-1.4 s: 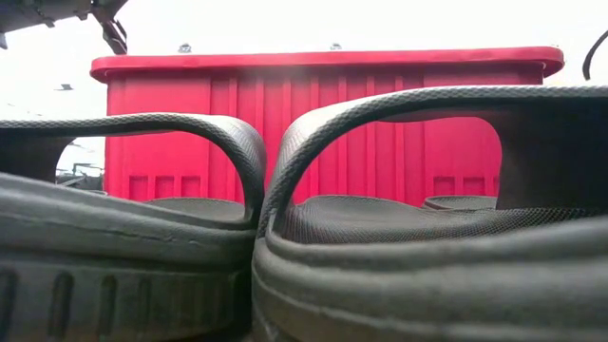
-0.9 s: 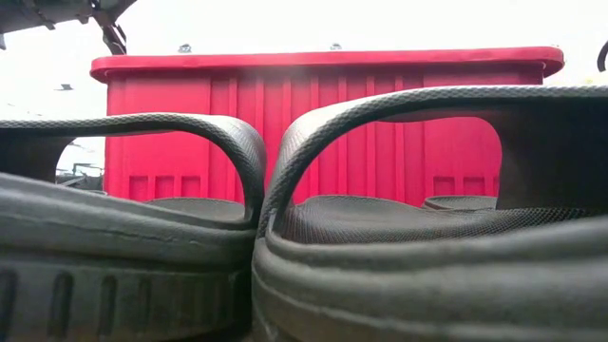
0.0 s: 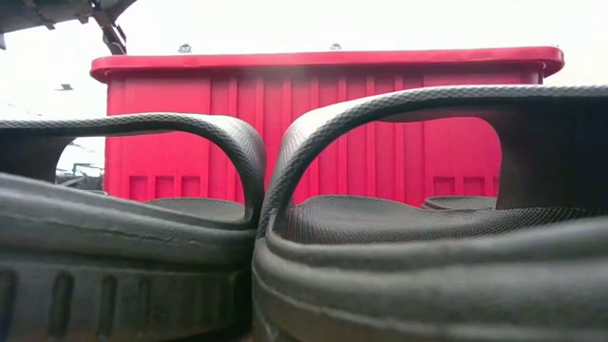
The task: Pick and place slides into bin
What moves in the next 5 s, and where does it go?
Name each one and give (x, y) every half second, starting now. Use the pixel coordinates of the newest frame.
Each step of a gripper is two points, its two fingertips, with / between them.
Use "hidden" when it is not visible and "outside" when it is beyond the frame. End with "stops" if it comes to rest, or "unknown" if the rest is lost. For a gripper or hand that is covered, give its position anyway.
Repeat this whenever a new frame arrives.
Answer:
red plastic bin: (326, 144) (326, 144) (326, 144) (326, 144) (326, 144) (327, 143) (329, 141) (329, 141) (329, 141) (330, 141) (339, 141)
black slide sandal: hidden (594, 5) (480, 2) hidden hidden hidden hidden hidden hidden hidden hidden
left gripper: outside outside outside (152, 0)/(147, 0) (156, 3)/(152, 0) (160, 7)/(157, 1) stops
right gripper: outside outside outside (421, 100)/(430, 100) (417, 131)/(426, 131) (415, 166)/(424, 166) (414, 181)/(427, 181) (410, 174)/(432, 174) (413, 147)/(447, 147) (422, 139)/(455, 139) (421, 121)/(452, 121)

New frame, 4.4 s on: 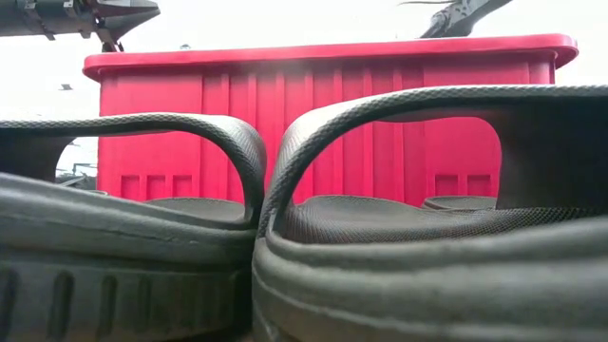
red plastic bin: (329, 141) (338, 141) (346, 141) (353, 142) stops
left gripper: (161, 12)/(158, 5) (160, 9)/(157, 3) (159, 6)/(156, 1) (155, 1)/(151, 0) outside outside (161, 10)/(159, 4) (154, 2)/(150, 1) outside outside outside
right gripper: (423, 143)/(456, 143) (421, 125)/(453, 125) (419, 107)/(449, 107) (422, 48)/(442, 56) outside outside outside outside outside outside outside

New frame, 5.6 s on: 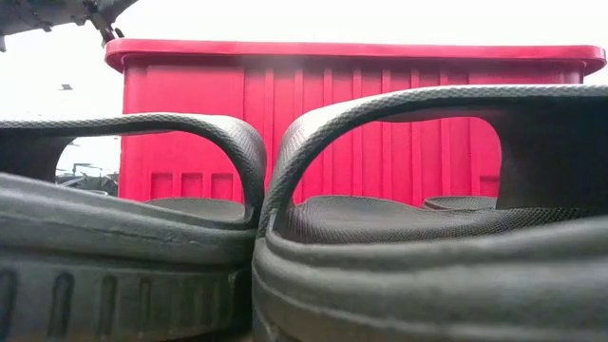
black slide sandal: hidden (605, 24) hidden (435, 48) hidden hidden hidden hidden hidden hidden hidden
left gripper: outside outside (158, 1)/(153, 0) (159, 5)/(156, 0) (160, 9)/(157, 2) (161, 13)/(158, 6) (162, 17)/(160, 10) (162, 17)/(160, 10) (162, 17)/(160, 10) (162, 17)/(160, 10) outside
right gripper: outside outside outside (429, 34)/(440, 36) (412, 116)/(422, 116) (399, 158)/(409, 158) (399, 182)/(409, 182) (402, 184)/(427, 184) (398, 177)/(430, 177) (386, 133)/(416, 128) (377, 58)/(401, 40)

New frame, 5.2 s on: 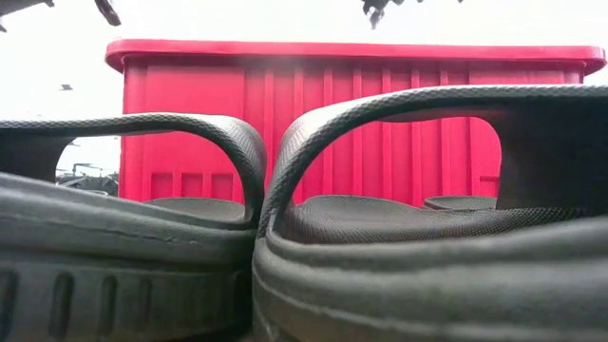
black slide sandal: (503, 207) (503, 207) (503, 207) (503, 207) (503, 207) (503, 207) (503, 207) (503, 207) (503, 207) (516, 187) (537, 153)
right gripper: (373, 28)/(395, 5) outside outside outside outside (531, 3)/(556, 0) (510, 53)/(540, 69) (488, 103)/(524, 139) (508, 143)/(529, 168) (536, 141)/(545, 152) (550, 114)/(560, 125)

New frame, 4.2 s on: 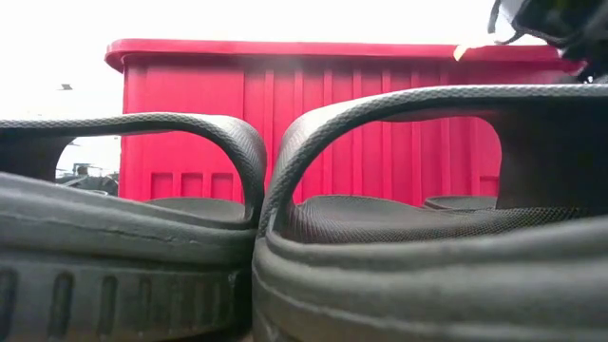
black slide sandal: (503, 207) (525, 173) (546, 139) (520, 48) (476, 0) (412, 27) hidden hidden hidden hidden hidden
right gripper: (527, 157)/(537, 169) (541, 130)/(551, 141) (556, 103)/(565, 114) outside outside (384, 28)/(392, 33) (367, 77)/(376, 81) (357, 138)/(366, 141) (358, 171)/(368, 173) (356, 181)/(372, 182) (351, 181)/(378, 182)

